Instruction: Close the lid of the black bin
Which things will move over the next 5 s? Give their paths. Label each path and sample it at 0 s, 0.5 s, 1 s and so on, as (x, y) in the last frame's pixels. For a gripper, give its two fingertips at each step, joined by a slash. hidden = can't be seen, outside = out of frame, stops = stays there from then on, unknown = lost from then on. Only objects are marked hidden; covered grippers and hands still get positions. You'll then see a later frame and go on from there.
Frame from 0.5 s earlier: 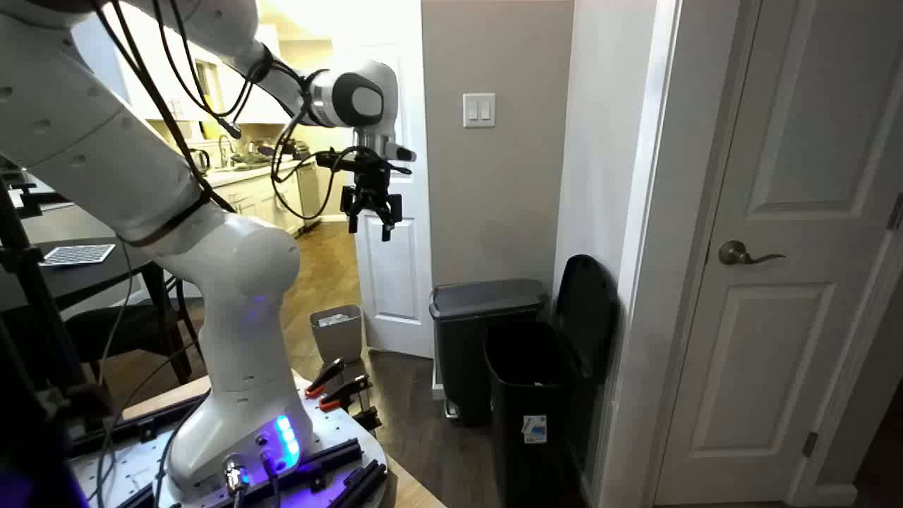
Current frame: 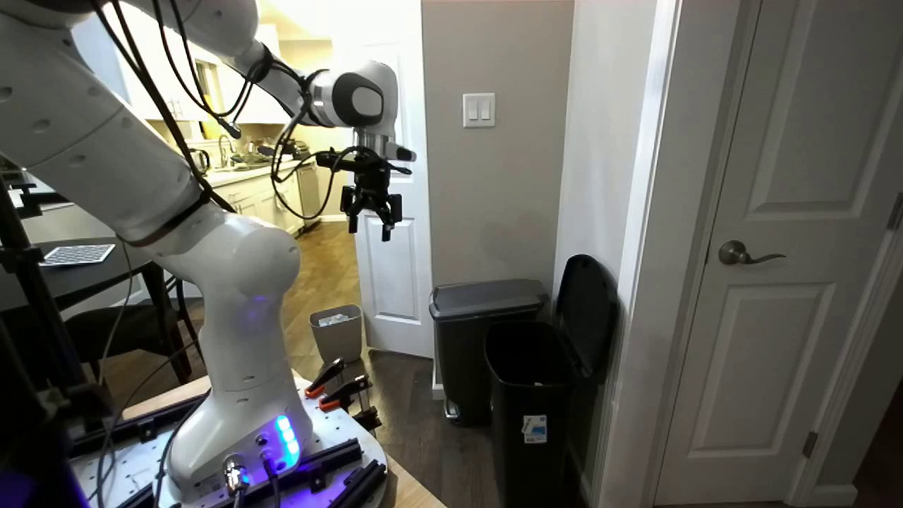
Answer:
gripper: (385, 242)/(355, 235) (385, 242)/(355, 235) (388, 241)/(359, 234) (431, 230)/(400, 230) (478, 218)/(447, 225) (509, 210)/(480, 218) (522, 209)/(493, 217) (522, 209)/(492, 217) (536, 212)/(508, 220) (568, 221)/(540, 229) (581, 227)/(553, 235)

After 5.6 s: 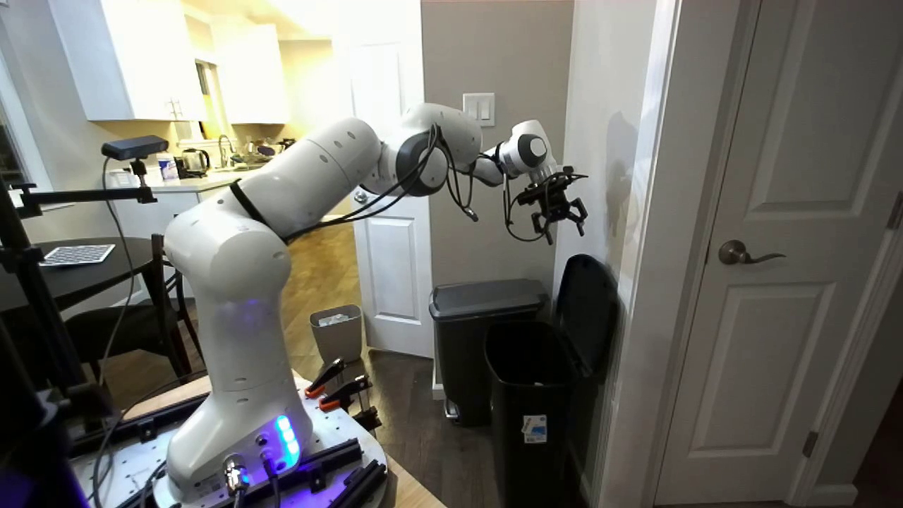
gripper: (582, 236)/(554, 245) (584, 239)/(556, 247) (601, 251)/(572, 259) (606, 258)/(577, 266) (602, 261)/(573, 268) (599, 264)/(570, 271) (607, 258)/(578, 270) (602, 258)/(574, 271) (599, 263)/(572, 274) (608, 273)/(579, 283) (596, 275)/(566, 281)

